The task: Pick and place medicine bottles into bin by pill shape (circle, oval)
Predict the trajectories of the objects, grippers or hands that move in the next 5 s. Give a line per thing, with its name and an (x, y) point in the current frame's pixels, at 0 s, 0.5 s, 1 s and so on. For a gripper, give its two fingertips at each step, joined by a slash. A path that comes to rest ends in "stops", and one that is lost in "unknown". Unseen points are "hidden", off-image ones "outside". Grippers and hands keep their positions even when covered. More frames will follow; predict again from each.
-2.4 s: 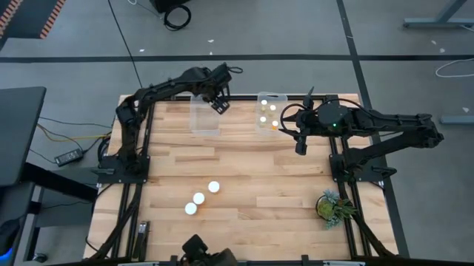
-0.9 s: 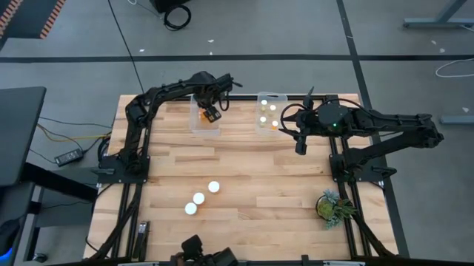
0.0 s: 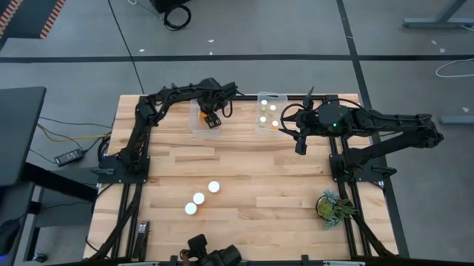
robot's left gripper: (204, 111)/(208, 119) (206, 111)/(210, 120) (207, 111)/(210, 121) (204, 115)/(206, 120) (209, 113)/(210, 117) (205, 110)/(209, 119) (208, 108)/(212, 119) (201, 115)/(205, 125) (202, 116)/(204, 124) (206, 111)/(209, 119) (224, 111)/(226, 119)
robot's right gripper: (279, 129)/(281, 121) (279, 129)/(281, 121) (279, 129)/(281, 121) (279, 129)/(281, 121) (279, 129)/(281, 121) (279, 129)/(281, 121) (279, 129)/(281, 121) (278, 129)/(280, 120) (278, 129)/(280, 120) (274, 128)/(276, 119) (270, 123)/(270, 115)

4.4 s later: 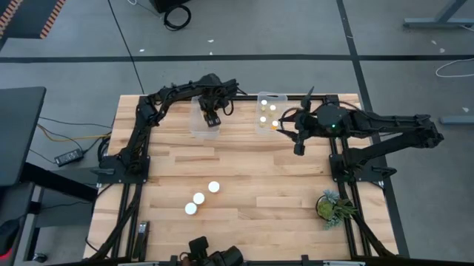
orange pill bottle with white cap: hidden hidden (236, 120) hidden hidden hidden hidden hidden hidden (254, 116) (255, 120)
robot's left gripper: (205, 111)/(207, 119) (219, 111)/(222, 119) (235, 117)/(235, 127) (240, 122)/(240, 132) (241, 117)/(241, 127) (244, 116)/(244, 126) (244, 116)/(244, 127) (244, 115)/(244, 127) (248, 109)/(249, 126) (238, 116)/(239, 129) (232, 114)/(233, 124)
robot's right gripper: (277, 130)/(279, 121) (270, 125)/(270, 116) (260, 121)/(260, 110) (251, 126)/(252, 110) (251, 132)/(251, 115) (250, 130)/(251, 113) (250, 127)/(251, 115) (251, 124)/(251, 114) (251, 124)/(252, 114) (258, 120)/(258, 110) (262, 125)/(261, 114)

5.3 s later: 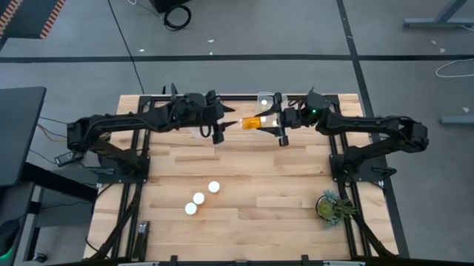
orange pill bottle with white cap: (250, 123) (249, 122) (249, 122) (249, 122) (248, 120) (244, 115) (225, 103) (216, 100) hidden hidden hidden
robot's left gripper: (235, 111)/(237, 122) (243, 115)/(244, 132) (247, 114)/(248, 131) (247, 116)/(248, 128) (246, 115)/(248, 127) (240, 109)/(242, 120) (221, 99)/(225, 109) (211, 98)/(218, 104) (204, 106)/(211, 110) (200, 118)/(207, 123) (196, 123)/(203, 129)
robot's right gripper: (257, 127)/(255, 116) (255, 128)/(254, 116) (255, 126)/(254, 115) (255, 127)/(253, 115) (254, 128)/(253, 115) (261, 122)/(262, 105) (275, 121)/(275, 105) stops

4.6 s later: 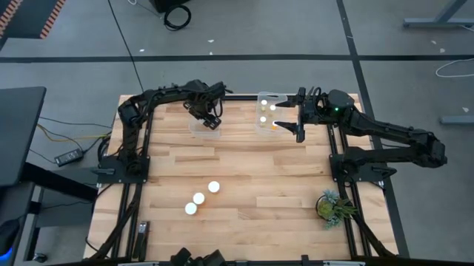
robot's left gripper: (200, 120)/(207, 125) (196, 125)/(202, 130) (191, 127)/(198, 133) (193, 126)/(200, 132) (195, 124)/(202, 131) (207, 114)/(213, 122) (217, 135)/(221, 145) (215, 164)/(215, 175) (215, 175)/(215, 189) (217, 178)/(216, 196) (214, 179)/(213, 195)

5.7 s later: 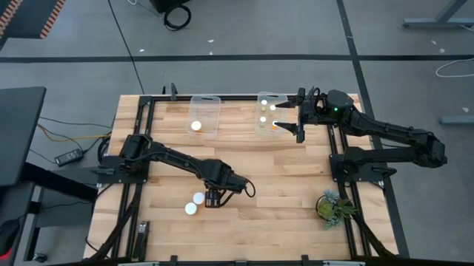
robot's left gripper: (215, 181)/(214, 192) (219, 177)/(218, 188) (224, 155)/(223, 166) (220, 133)/(221, 143) (219, 119)/(221, 128) (211, 107)/(216, 115) (207, 99)/(212, 107) (206, 101)/(212, 108) (208, 104)/(213, 112) (210, 106)/(215, 113) (210, 106)/(216, 114)

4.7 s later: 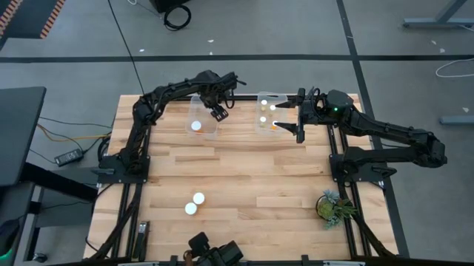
robot's left gripper: (210, 106)/(215, 114) (210, 106)/(216, 115) (208, 105)/(215, 114) (209, 116)/(215, 127) (218, 142)/(220, 156) (217, 170)/(217, 185) (211, 184)/(212, 198) (209, 193)/(211, 208) (210, 187)/(212, 201) (205, 188)/(210, 201) (201, 191)/(206, 203)

